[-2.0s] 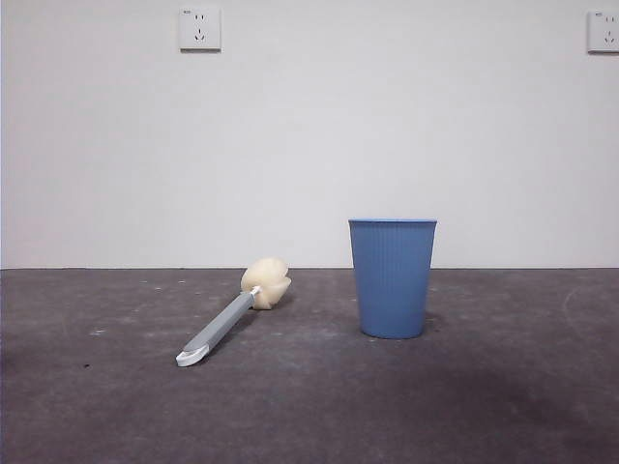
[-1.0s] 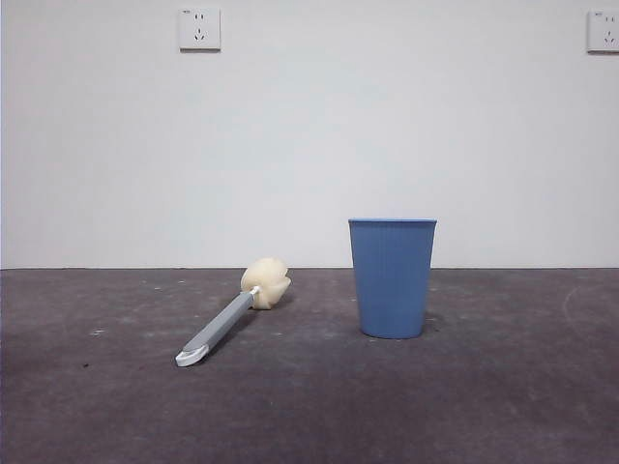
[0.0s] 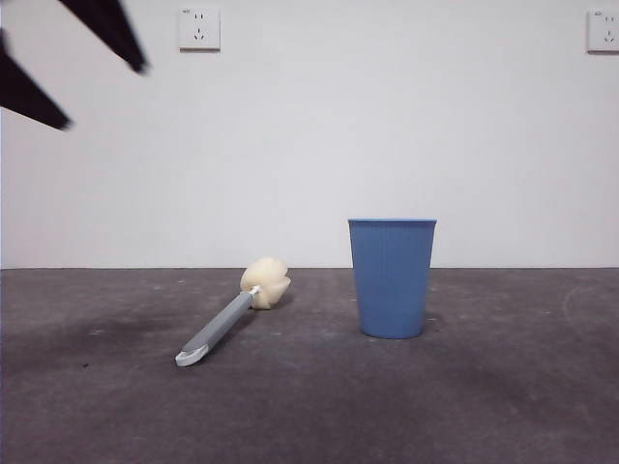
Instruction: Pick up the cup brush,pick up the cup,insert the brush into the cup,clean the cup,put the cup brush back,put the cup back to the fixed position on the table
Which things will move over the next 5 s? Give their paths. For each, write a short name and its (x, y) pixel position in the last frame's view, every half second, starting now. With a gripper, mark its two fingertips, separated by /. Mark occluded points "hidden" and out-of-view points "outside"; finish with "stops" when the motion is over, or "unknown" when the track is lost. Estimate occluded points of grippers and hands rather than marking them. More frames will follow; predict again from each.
sponge cup brush with grey handle: (237, 308) (237, 308) (237, 308) (234, 308) (241, 238) (166, 71) (128, 0) (128, 0) (128, 0) (130, 6) (150, 135)
blue ribbed plastic cup: (392, 277) (392, 277) (392, 277) (392, 277) (392, 277) (392, 277) (392, 277) (392, 277) (392, 277) (392, 275) (460, 266)
left gripper: (68, 126)/(144, 70) (177, 288)/(261, 277) (164, 326)/(243, 328) (190, 336)/(220, 342) (196, 261)/(216, 267) (116, 92)/(137, 91) (71, 18)/(92, 14) (56, 24)/(77, 19) (56, 24)/(76, 19) (48, 30)/(69, 26) (14, 138)/(20, 141)
right gripper: outside outside outside outside outside (403, 222)/(491, 260) (386, 248)/(471, 270) (358, 294)/(438, 302) (340, 282)/(410, 288) (348, 276)/(404, 282) (427, 300)/(466, 288)

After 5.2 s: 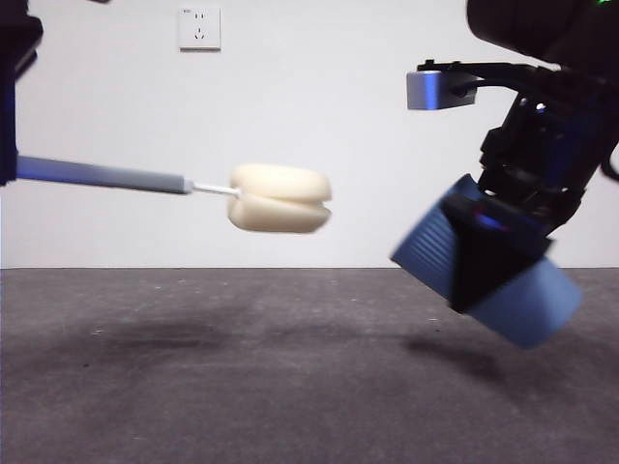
sponge cup brush with grey handle: (157, 182) (205, 201) (257, 236) (284, 278) (235, 282) (243, 261) (263, 258) (213, 263) (146, 219) (151, 165) (171, 254)
blue ribbed plastic cup: (486, 263) (510, 246) (479, 257) (452, 269) (482, 267) (482, 264) (436, 257) (447, 259) (494, 219) (462, 57) (457, 35)
left gripper: (2, 177)/(2, 184) (51, 202)/(38, 207) (122, 245)/(110, 252) (173, 294)/(162, 303) (87, 299)/(73, 308) (98, 275)/(87, 282) (146, 272)/(135, 280) (73, 279)/(59, 286) (14, 230)/(7, 237) (93, 186)/(113, 193) (126, 280)/(147, 286)
right gripper: (457, 309)/(488, 290) (524, 309)/(522, 282) (499, 324)/(496, 293) (479, 340)/(473, 304) (507, 332)/(499, 297) (502, 329)/(496, 294) (458, 328)/(453, 292) (465, 331)/(461, 295) (486, 277)/(499, 251) (412, 72)/(488, 59) (400, 40)/(483, 37)

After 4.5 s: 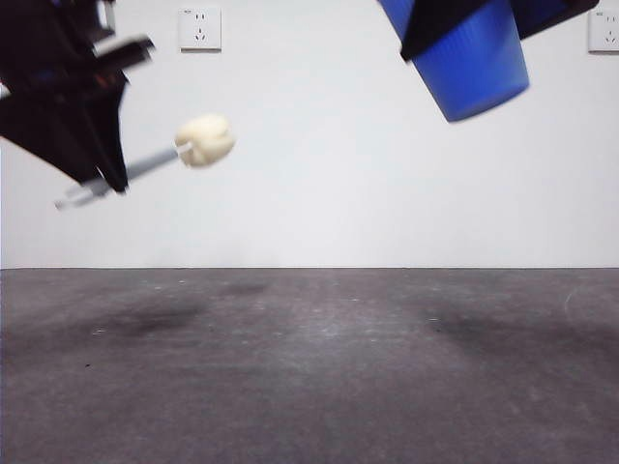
sponge cup brush with grey handle: (153, 161) (172, 260) (178, 302) stops
blue ribbed plastic cup: (458, 44) (457, 35) (441, 40) (420, 168) (416, 230) (419, 263) (432, 263) (431, 270) (437, 278) stops
left gripper: (101, 184)/(122, 190) (128, 287)/(149, 292) (126, 324)/(192, 308) (116, 135)/(188, 89) (88, 57)/(155, 20) (61, 21)/(126, 0) (62, 21)/(126, 0) (62, 21)/(126, 0) (59, 23)/(124, 0) (56, 15)/(121, 0) (55, 3)/(121, 0)
right gripper: (405, 57)/(486, 44) (400, 39)/(482, 36) (384, 41)/(468, 44) (377, 174)/(445, 178) (377, 240)/(442, 243) (381, 284)/(446, 285) (394, 322)/(462, 323) (408, 327)/(481, 328) (469, 239)/(541, 265) (552, 83)/(599, 139) (597, 50)/(617, 106)

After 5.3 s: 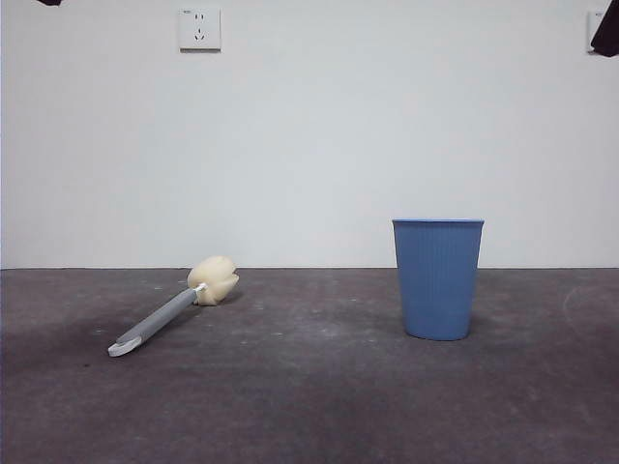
right gripper: (598, 50)/(617, 106) (598, 50)/(617, 106) (598, 50)/(617, 106) (598, 50)/(617, 106) (598, 50)/(617, 106) (601, 35)/(617, 91) (608, 5)/(617, 60) outside outside outside outside

